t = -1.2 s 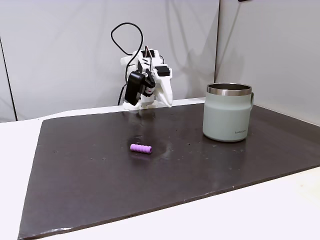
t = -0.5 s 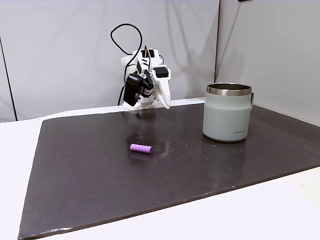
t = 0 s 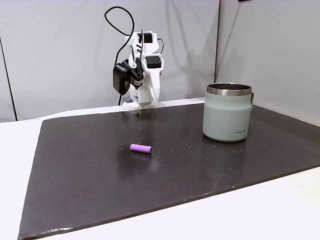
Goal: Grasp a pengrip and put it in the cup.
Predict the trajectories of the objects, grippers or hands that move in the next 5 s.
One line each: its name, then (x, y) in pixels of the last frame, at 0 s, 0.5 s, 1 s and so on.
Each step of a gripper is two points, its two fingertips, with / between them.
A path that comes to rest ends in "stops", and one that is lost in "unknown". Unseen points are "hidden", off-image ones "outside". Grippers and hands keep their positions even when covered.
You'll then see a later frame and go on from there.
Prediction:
purple pen grip: (141, 149) (141, 149) (141, 149) (141, 149) (141, 149) (141, 149) (141, 149) (142, 148) (157, 117) (206, 72) hidden
white robot gripper: (158, 101)/(156, 101) (135, 119)/(135, 118) (125, 126)/(126, 125) (124, 131)/(126, 128) (125, 139)/(131, 135) (133, 144)/(138, 140) (134, 153)/(139, 147) (138, 149)/(140, 148) (155, 118)/(155, 117) (205, 73)/(202, 73) (227, 67)/(216, 73)

